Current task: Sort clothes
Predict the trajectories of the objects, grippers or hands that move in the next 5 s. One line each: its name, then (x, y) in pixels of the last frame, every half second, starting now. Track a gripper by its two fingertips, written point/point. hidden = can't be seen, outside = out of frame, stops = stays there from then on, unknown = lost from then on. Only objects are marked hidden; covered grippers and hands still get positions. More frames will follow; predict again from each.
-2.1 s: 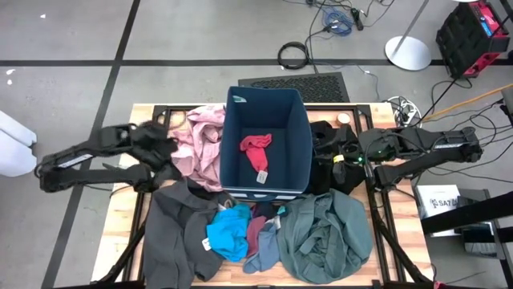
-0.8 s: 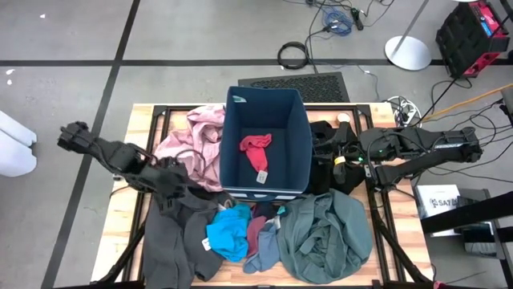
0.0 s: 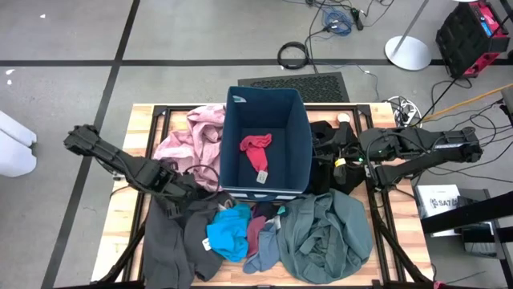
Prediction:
dark gray garment: (183, 233) (183, 234) (184, 238) (193, 235) (202, 221) (209, 207) (208, 198) (204, 188) (202, 176) (228, 158) (273, 133)
turquoise cloth: (229, 232) (229, 232) (229, 232) (237, 234) (246, 235) (249, 237) (248, 238) (244, 238) (235, 237) (230, 236) (230, 236)
robot's left gripper: (180, 188)/(182, 201) (180, 193)/(181, 197) (200, 196)/(200, 196) (214, 194)/(214, 194) (222, 182)/(222, 182) (219, 152)/(219, 152) (222, 140)/(222, 140) (224, 139)/(224, 139) (225, 142)/(225, 142) (216, 132)/(217, 136) (209, 131)/(211, 144)
robot's right gripper: (313, 157)/(314, 149) (312, 157)/(314, 149) (311, 157)/(313, 149) (309, 159)/(311, 151) (292, 176)/(290, 165) (256, 177)/(254, 166) (237, 202)/(228, 182) (210, 202)/(201, 176) (194, 168)/(193, 160) (209, 143)/(210, 143) (259, 99)/(259, 99)

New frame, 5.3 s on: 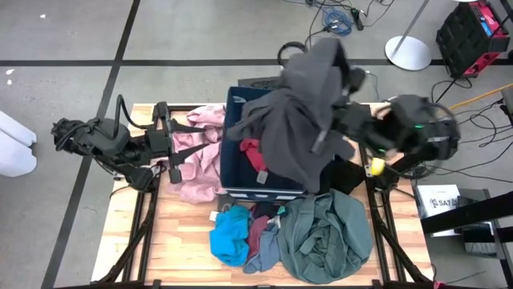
dark gray garment: (299, 118) (331, 151) (347, 193) (349, 229) (347, 234) (345, 232) (343, 231) stops
robot's left gripper: (208, 130)/(211, 144) (208, 127)/(211, 141) (207, 125)/(210, 139) (207, 125)/(210, 139) (208, 126)/(211, 139) (211, 130)/(214, 143) (211, 130)/(215, 144) (213, 139)/(215, 152) (213, 140)/(215, 153) (221, 167)/(221, 179) (227, 201)/(226, 212)
robot's right gripper: (302, 95)/(302, 95) (354, 128)/(354, 127) (360, 186)/(360, 185) (368, 234)/(367, 233) (334, 202)/(334, 201) (323, 228)/(323, 228) (319, 211)/(319, 211) (317, 215)/(323, 207) (320, 213)/(327, 202) (305, 223)/(307, 207) (296, 235)/(299, 219)

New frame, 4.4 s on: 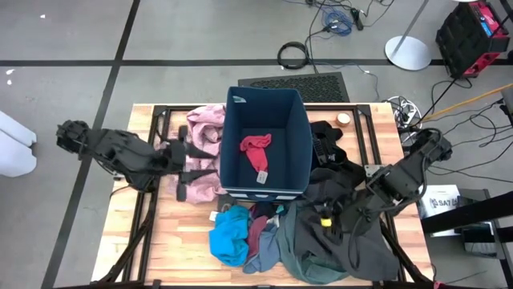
navy sock with teal toe: (268, 210) (268, 210) (268, 210) (266, 210) (265, 210) (265, 210) (265, 210) (264, 210) (262, 210) (258, 210) (254, 206)
robot's left gripper: (219, 160)/(219, 173) (226, 196)/(225, 207) (227, 194)/(229, 204) (227, 190)/(228, 200) (226, 199)/(227, 209) (226, 198)/(227, 208) (226, 198)/(227, 208) (226, 198)/(227, 208) (226, 199)/(227, 209) (229, 213)/(226, 225) (229, 212)/(225, 224)
robot's right gripper: (309, 220)/(311, 205) (299, 229)/(302, 213) (281, 238)/(283, 223) (261, 230)/(265, 217) (260, 221)/(264, 208) (260, 234)/(263, 221) (265, 231)/(268, 218) (265, 219)/(269, 208) (267, 212)/(267, 211) (262, 210)/(262, 210) (258, 203)/(258, 203)

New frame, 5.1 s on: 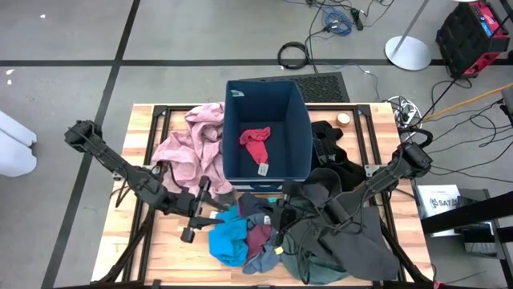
navy sock with teal toe: (254, 205) (249, 211) (244, 216) (240, 207) (239, 202) (238, 202) (238, 200) (239, 197) (240, 195) (240, 193) (245, 165)
robot's left gripper: (228, 212)/(225, 224) (228, 211)/(224, 223) (228, 215)/(224, 227) (233, 207)/(231, 219) (234, 196)/(234, 208) (235, 194)/(234, 211) (243, 189)/(242, 211) (243, 191)/(243, 210) (243, 205)/(243, 206) (240, 196)/(240, 197) (239, 124)/(240, 125)
robot's right gripper: (258, 203)/(258, 203) (257, 204)/(257, 204) (247, 212)/(247, 212) (240, 205)/(240, 205) (240, 203)/(240, 203) (240, 202)/(240, 202) (238, 199)/(238, 199) (238, 199)/(238, 199) (239, 201)/(240, 198) (265, 208)/(265, 196) (276, 206)/(279, 194)

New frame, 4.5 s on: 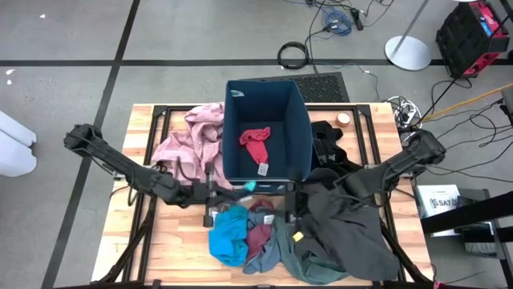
navy sock with teal toe: (240, 193) (245, 164) (250, 134) (254, 136) (255, 149) (254, 149) (253, 149) (254, 155) stops
maroon cloth: (258, 232) (258, 232) (258, 232) (258, 232) (258, 232) (257, 232) (256, 232) (256, 231) (256, 230) (254, 228) (250, 223)
robot's left gripper: (239, 193)/(239, 194) (240, 120)/(240, 121) (256, 108)/(257, 109) (251, 108)/(256, 116) (241, 138)/(244, 149) (234, 181)/(237, 192) (229, 191)/(233, 204) (220, 197)/(223, 210) (216, 205)/(219, 216) (217, 207)/(220, 218) (220, 210)/(223, 223)
robot's right gripper: (267, 209)/(267, 197) (277, 206)/(279, 194) (279, 206)/(281, 194) (281, 207)/(283, 195) (271, 221)/(273, 210) (259, 240)/(258, 230) (260, 243)/(259, 233) (261, 242)/(260, 232) (258, 235)/(258, 231) (253, 233)/(253, 232) (255, 221)/(255, 221)

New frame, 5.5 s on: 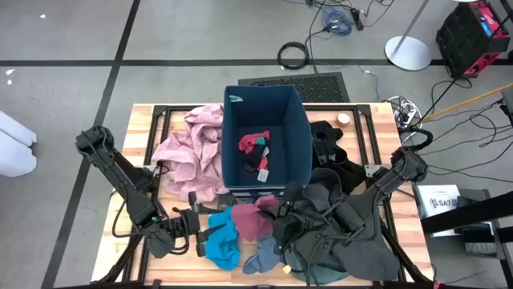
maroon cloth: (253, 218) (256, 218) (283, 228) (292, 232) (284, 236) (272, 237) (261, 234) (259, 234) (259, 235) (256, 232) (246, 165)
robot's left gripper: (225, 212)/(227, 225) (236, 215)/(237, 228) (241, 215)/(241, 227) (251, 214)/(251, 226) (254, 229)/(252, 241) (260, 234)/(257, 248) (261, 218)/(260, 235) (262, 211)/(262, 228) (259, 226)/(259, 227) (255, 228)/(254, 229) (238, 146)/(239, 147)
robot's right gripper: (257, 206)/(257, 206) (266, 209)/(266, 209) (297, 214)/(297, 214) (304, 221)/(304, 221) (293, 229)/(293, 229) (274, 232)/(274, 232) (261, 222)/(261, 222) (256, 223)/(256, 223) (262, 230)/(262, 226) (286, 236)/(286, 224) (289, 244)/(288, 232)

